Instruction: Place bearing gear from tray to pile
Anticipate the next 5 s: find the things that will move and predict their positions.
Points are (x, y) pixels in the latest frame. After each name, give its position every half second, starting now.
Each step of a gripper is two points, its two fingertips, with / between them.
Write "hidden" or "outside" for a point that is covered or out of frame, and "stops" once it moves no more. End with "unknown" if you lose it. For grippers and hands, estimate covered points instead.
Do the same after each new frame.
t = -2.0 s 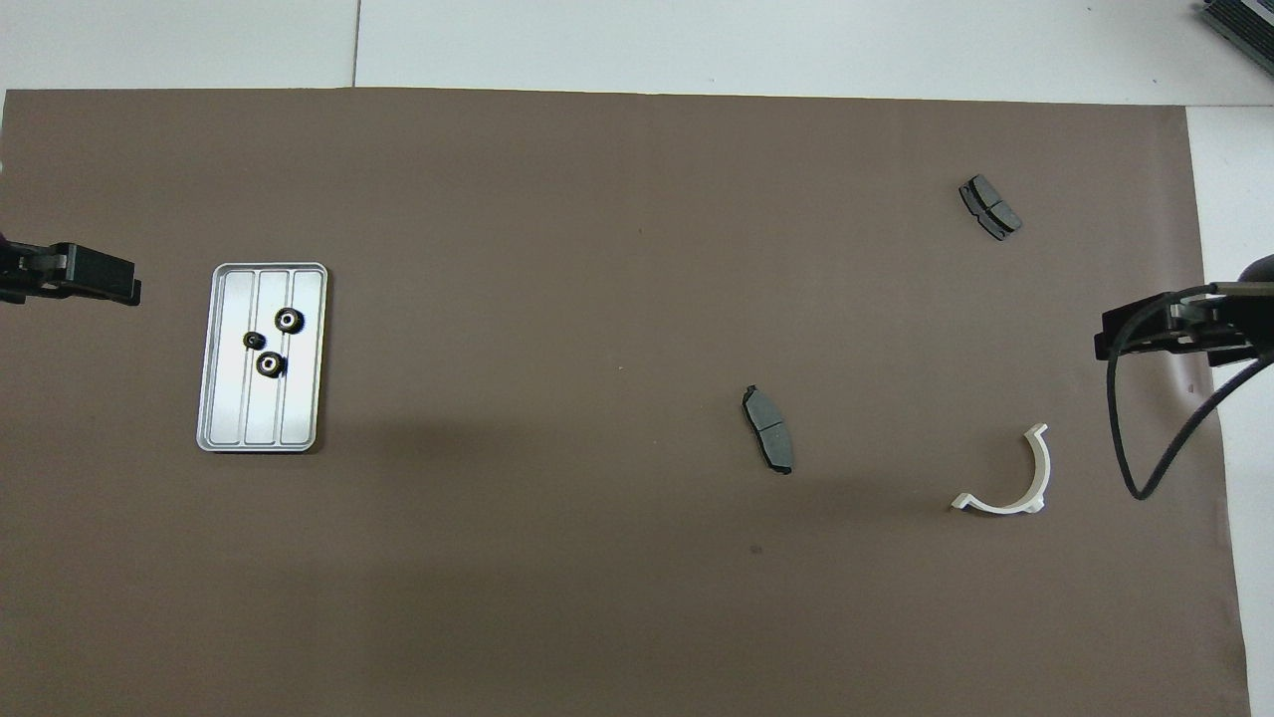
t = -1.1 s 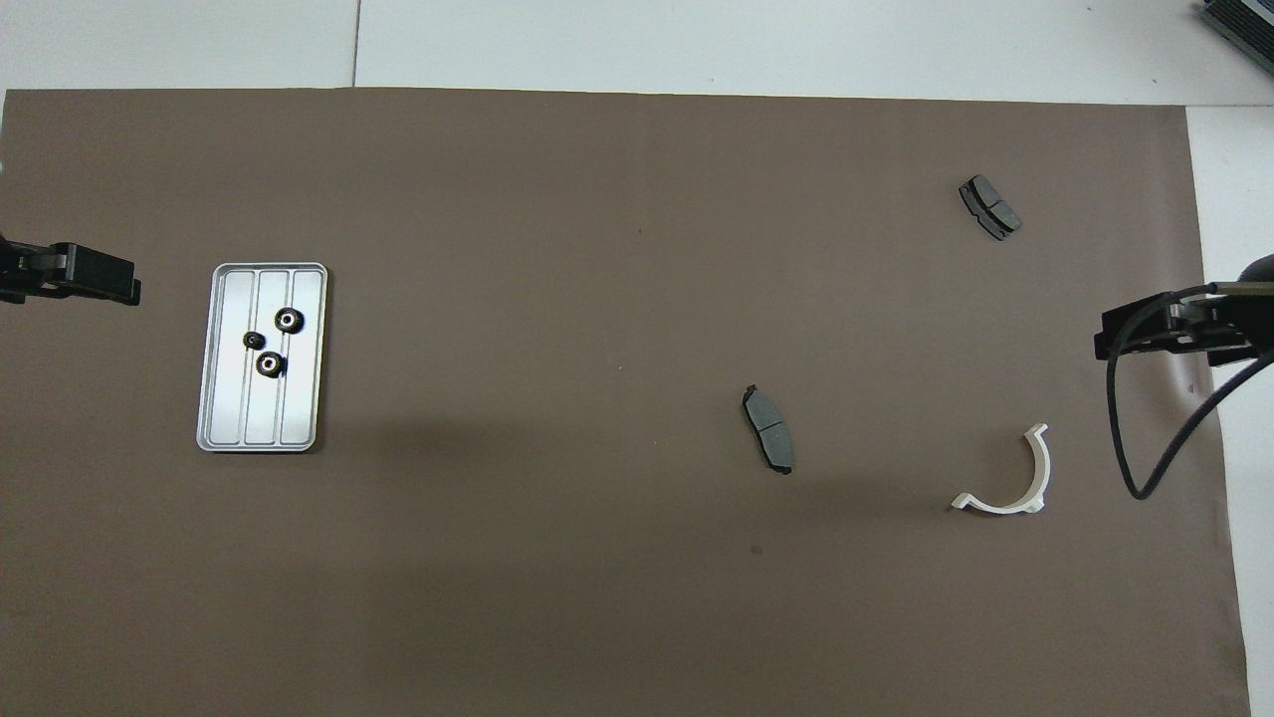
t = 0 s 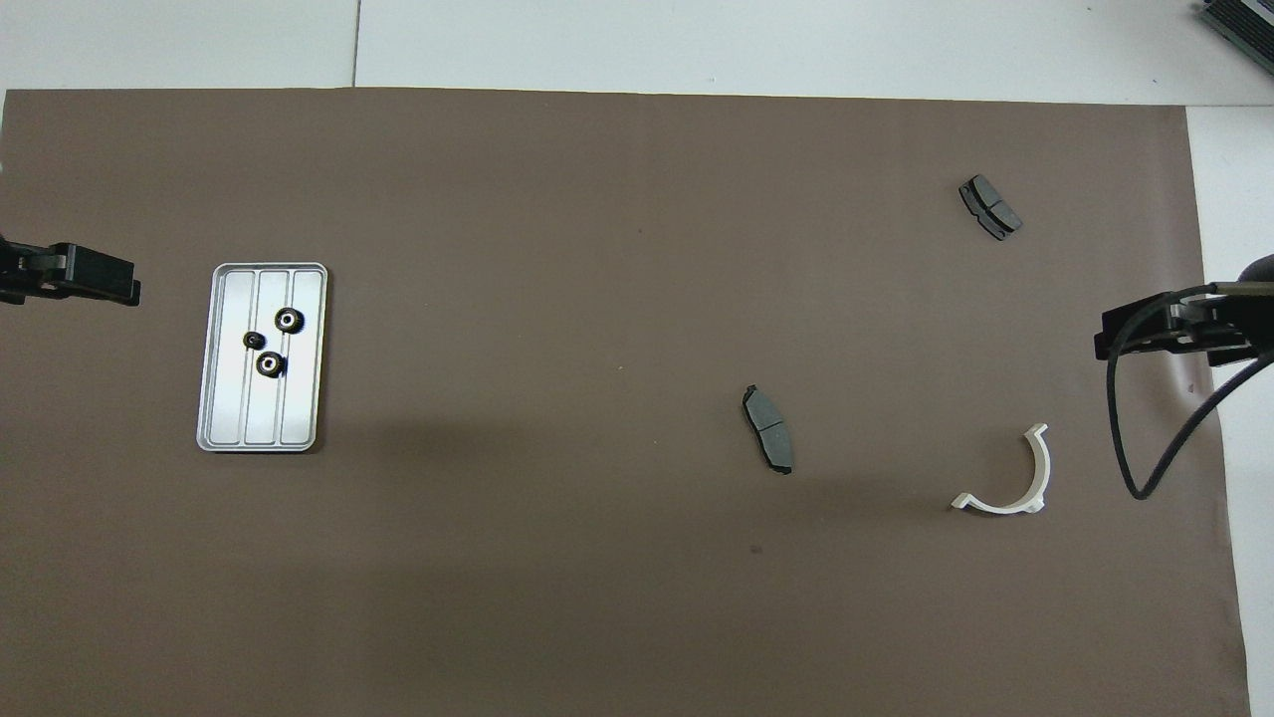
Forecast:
black bearing gear: (289, 319) (289, 319) (289, 319) (289, 319) (289, 319) (289, 319) (289, 319) (289, 319) (291, 320) (308, 283) hidden
robot's left gripper: (125, 292)/(16, 291) (123, 291)/(13, 290) (209, 254)/(114, 252) (277, 243)/(198, 241) (300, 292)/(228, 292) (295, 306)/(240, 309) (297, 308)/(254, 311) (306, 315)/(265, 318) (301, 316)/(275, 318) (293, 287)/(266, 289) (475, 294)/(448, 301)

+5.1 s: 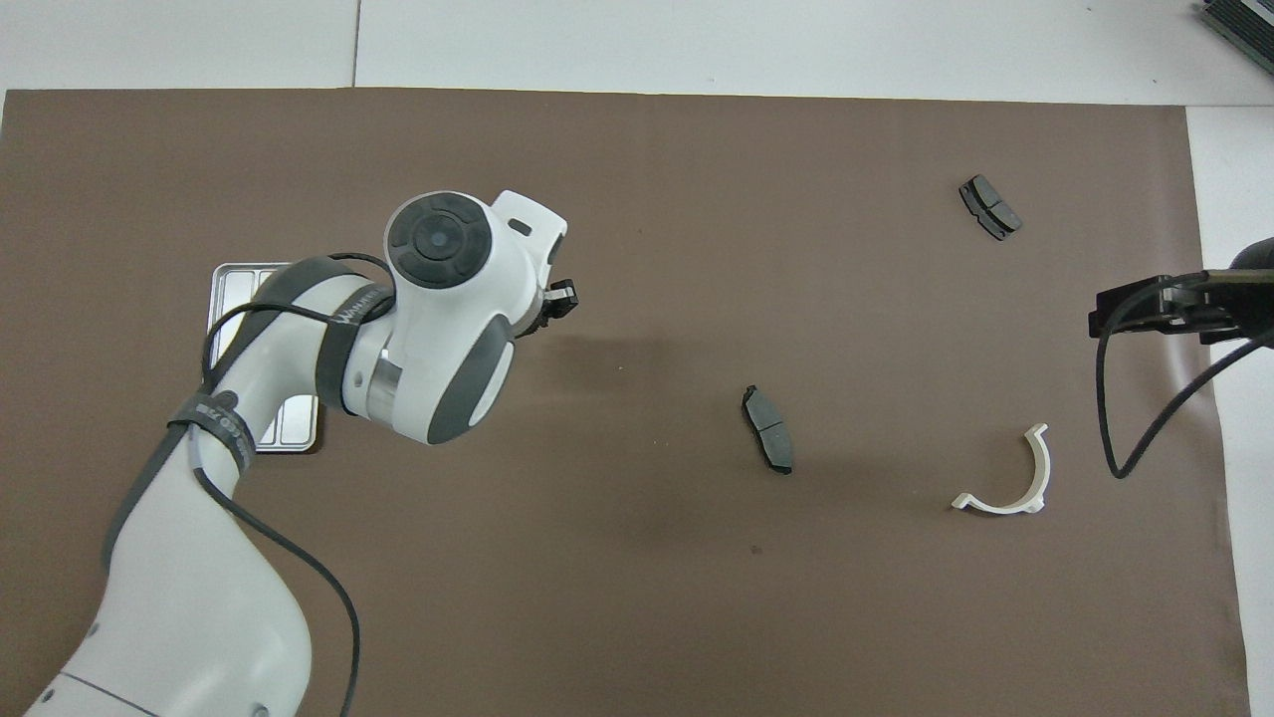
robot's left gripper: (528, 313)/(502, 320) (641, 373)/(605, 381) (538, 285)/(468, 309) (332, 260)/(262, 287) (286, 308)/(217, 330) (280, 326)/(226, 344) (274, 334)/(235, 347) (270, 336)/(244, 345) (266, 337)/(248, 343) (266, 336)/(248, 343) (260, 304)/(241, 311)
robot's right gripper: (1205, 329)/(1099, 324) (1147, 318)/(1050, 314) (1046, 288)/(956, 287) (839, 303)/(756, 298) (696, 350)/(622, 341) (661, 374)/(592, 367) (663, 393)/(597, 386) (644, 387)/(600, 383) (637, 384)/(604, 381) (633, 383)/(609, 380) (688, 351)/(661, 346)

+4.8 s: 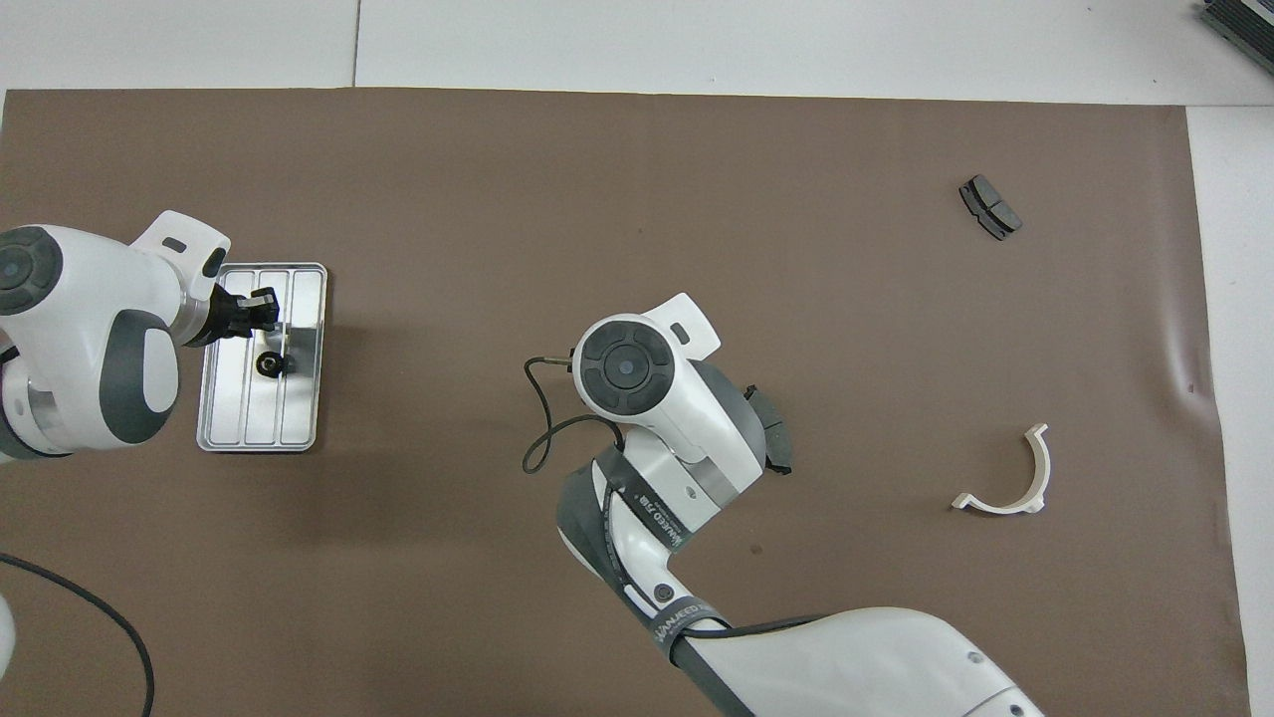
robot's left gripper: (263, 318)/(245, 324) (309, 289)/(289, 295) (506, 333)/(487, 339) (615, 377)/(597, 382) (638, 354)/(596, 366) (499, 283)/(430, 305) (321, 294)/(247, 305) (297, 318)/(225, 331) (297, 337)/(230, 351) (294, 350)/(244, 361) (289, 359)/(254, 366)
robot's right gripper: (650, 369)/(625, 365) (820, 306)/(790, 302) (956, 279)/(927, 277) (961, 300)/(936, 298) (976, 307)/(951, 306) (981, 304)/(929, 301) (913, 273)/(841, 273) (754, 311)/(681, 308) (666, 337)/(596, 334) (644, 371)/(575, 370) (652, 360)/(597, 358)

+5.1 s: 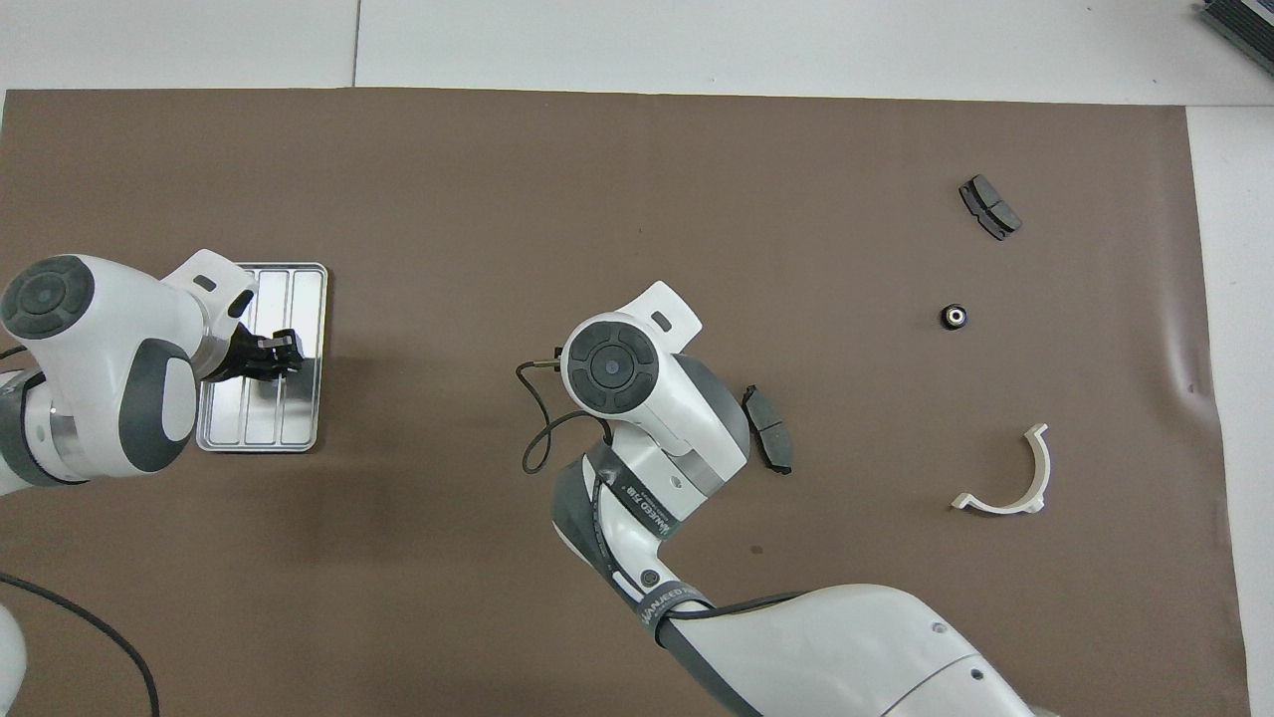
black bearing gear: (269, 364) (269, 364) (272, 358) (264, 311) (263, 305) (295, 301) (332, 297) hidden hidden (619, 376) (619, 376)
robot's left gripper: (287, 360)/(257, 366) (284, 357)/(258, 363) (268, 312)/(239, 318) (271, 307)/(242, 313) (281, 302)/(252, 308) (360, 301)/(332, 308) (533, 330)/(505, 336) (620, 374)/(594, 378) (638, 332)/(569, 345) (388, 221)/(303, 241) (193, 251)/(95, 259)
robot's right gripper: (646, 361)/(602, 359) (641, 367)/(600, 366) (638, 368)/(604, 367) (634, 368)/(609, 368) (631, 369)/(614, 368) (701, 321)/(682, 319) (879, 248)/(860, 245) (906, 242)/(889, 240) (889, 260)/(873, 258) (904, 248)/(844, 241) (789, 279)/(716, 273)

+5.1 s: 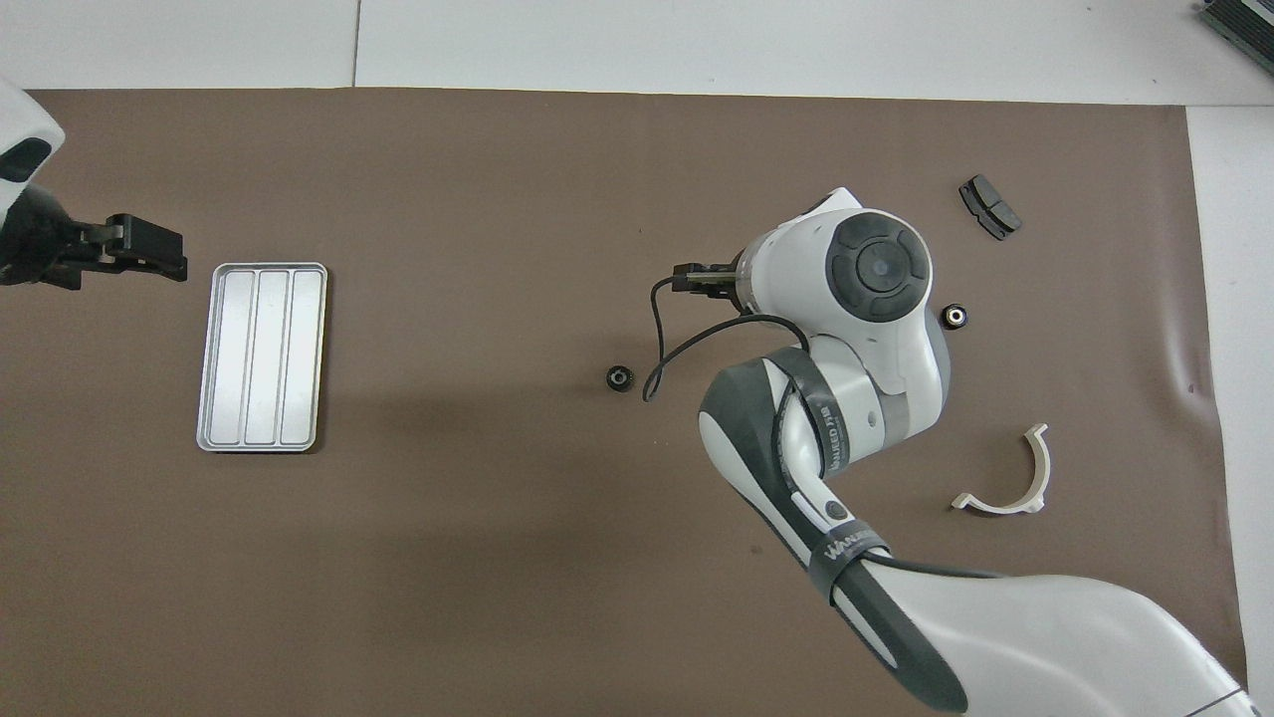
black bearing gear: (619, 376) hidden hidden hidden hidden hidden hidden hidden (787, 296) (866, 299) (902, 325)
robot's left gripper: (182, 260)/(82, 268) (140, 307)/(33, 317) (151, 268)/(46, 277) (157, 278)/(54, 288) (157, 275)/(53, 285) (162, 274)/(57, 283) (160, 272)/(55, 281) (147, 270)/(40, 280) stops
robot's right gripper: (776, 284)/(703, 279) (637, 356)/(567, 348) (649, 379)/(582, 375) (652, 383)/(591, 378) (647, 381)/(602, 378) (645, 380)/(605, 378) (638, 378)/(612, 377) (679, 351)/(651, 347) (855, 308)/(824, 304) (932, 330)/(904, 329) (930, 366)/(904, 365)

